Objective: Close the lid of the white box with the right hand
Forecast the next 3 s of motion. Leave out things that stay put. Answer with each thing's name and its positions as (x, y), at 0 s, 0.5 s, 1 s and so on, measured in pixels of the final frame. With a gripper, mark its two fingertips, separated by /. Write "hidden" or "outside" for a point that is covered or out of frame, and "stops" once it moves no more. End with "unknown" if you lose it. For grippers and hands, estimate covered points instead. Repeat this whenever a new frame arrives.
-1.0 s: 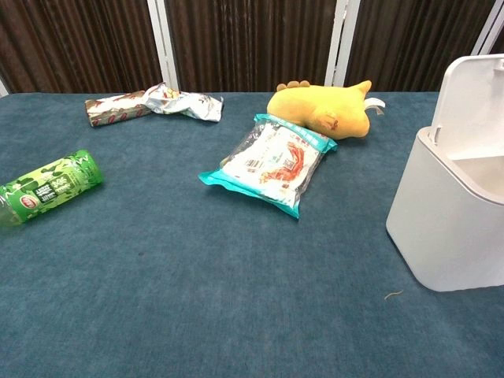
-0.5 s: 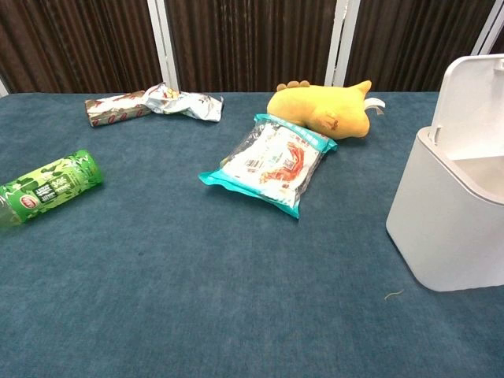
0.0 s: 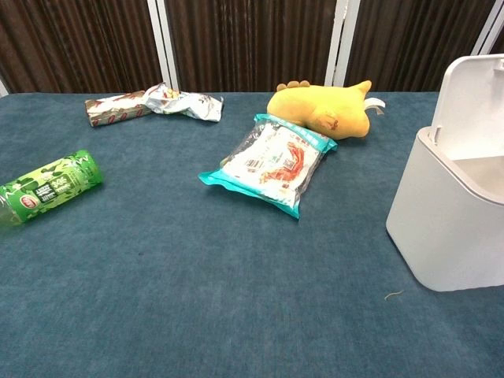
white box lid: (479, 106) (479, 106) (482, 108) (477, 143) (482, 156) stops
black robot gripper: outside (462, 31)/(472, 32) (463, 61)/(476, 63) outside outside outside outside

